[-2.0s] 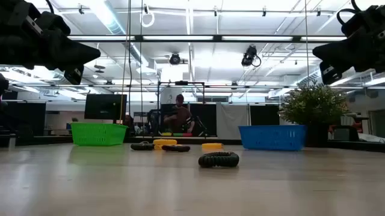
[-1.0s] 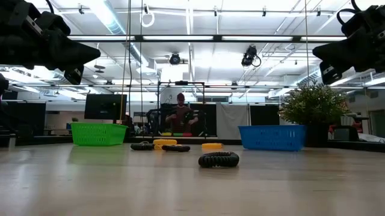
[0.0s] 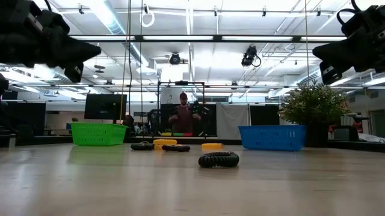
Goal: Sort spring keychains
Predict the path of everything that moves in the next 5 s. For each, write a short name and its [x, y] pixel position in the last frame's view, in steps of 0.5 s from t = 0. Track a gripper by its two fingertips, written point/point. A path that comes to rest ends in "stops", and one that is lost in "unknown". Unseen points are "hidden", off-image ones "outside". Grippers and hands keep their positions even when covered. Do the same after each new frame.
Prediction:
robot's left gripper: [103, 48]/[102, 46] outside outside outside outside outside outside outside outside outside outside
robot's right gripper: [315, 52]/[313, 53] [315, 52]/[313, 53] [315, 52]/[313, 53] outside outside outside outside outside outside outside outside

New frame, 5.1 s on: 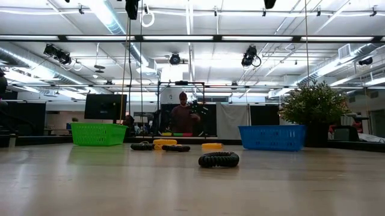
robot's left gripper: outside outside [195, 15]/[197, 12] [171, 38]/[173, 37] [167, 61]/[168, 60] [162, 88]/[162, 88] [156, 111]/[162, 110] [153, 129]/[163, 129] [157, 137]/[166, 137] [152, 142]/[161, 143] [158, 143]/[159, 143]

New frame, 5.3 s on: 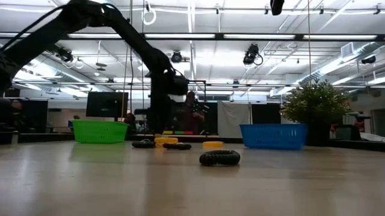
yellow spring keychain: [161, 136] [161, 69] hidden hidden hidden hidden hidden hidden hidden hidden hidden
robot's left gripper: [158, 135]/[160, 135] [160, 72]/[162, 72] [158, 15]/[159, 14] outside outside outside outside outside outside outside outside

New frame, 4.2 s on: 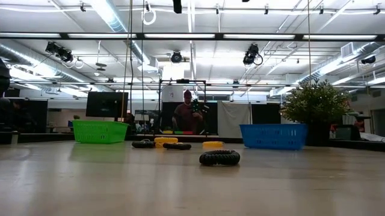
yellow spring keychain: hidden hidden hidden hidden hidden hidden hidden [277, 1] [264, 16] [256, 57] [260, 97]
robot's right gripper: outside outside outside outside outside outside outside outside [253, 14]/[255, 15] [249, 58]/[251, 59] [251, 100]/[252, 100]

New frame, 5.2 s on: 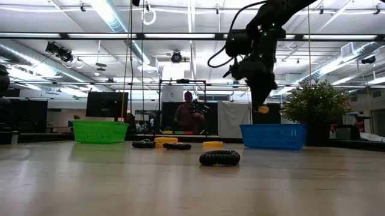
robot's right gripper: [255, 109]/[256, 109] [257, 127]/[258, 127] [254, 130]/[256, 130] [259, 130]/[263, 131] [265, 96]/[267, 101] [246, 28]/[245, 34] [215, 53]/[215, 57] [208, 101]/[209, 102] [212, 127]/[216, 128] [214, 131]/[215, 132] [214, 143]/[215, 143]

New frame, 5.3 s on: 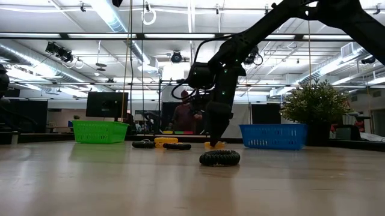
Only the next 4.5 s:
yellow spring keychain: [215, 145] [218, 140] [209, 70] hidden hidden hidden [272, 20] [275, 41] [272, 69] [276, 98]
robot's right gripper: [212, 143]/[212, 143] [219, 134]/[219, 134] [201, 52]/[201, 52] [209, 5]/[209, 5] outside [267, 0]/[267, 1] [271, 14]/[271, 15] [275, 24]/[276, 24] [265, 59]/[266, 60] [278, 97]/[278, 98]

